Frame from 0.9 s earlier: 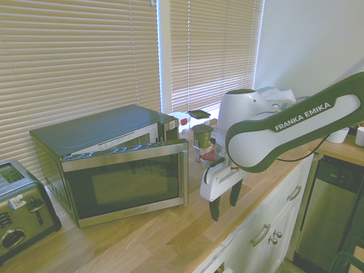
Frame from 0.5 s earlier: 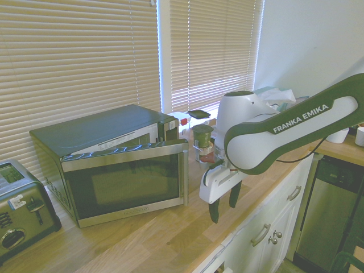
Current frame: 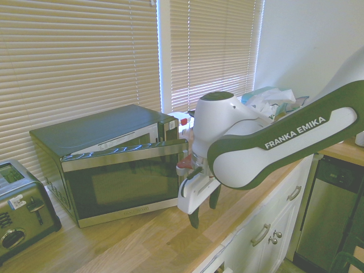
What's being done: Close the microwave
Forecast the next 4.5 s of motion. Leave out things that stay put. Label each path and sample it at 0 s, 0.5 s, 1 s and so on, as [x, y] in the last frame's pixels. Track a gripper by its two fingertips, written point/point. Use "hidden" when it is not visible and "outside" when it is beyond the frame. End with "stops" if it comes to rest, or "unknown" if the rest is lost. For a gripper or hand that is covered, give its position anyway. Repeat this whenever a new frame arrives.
microwave door: [128, 182] [128, 182] [127, 181] [124, 176] [119, 172] stops
gripper: [211, 205]/[196, 222] [183, 179]/[164, 194] [167, 164]/[145, 175] [159, 154]/[138, 162] [154, 150]/[132, 158] [153, 150]/[132, 158] [152, 149]/[131, 157] [156, 152]/[135, 159] [181, 163]/[162, 172] [212, 181]/[195, 191]

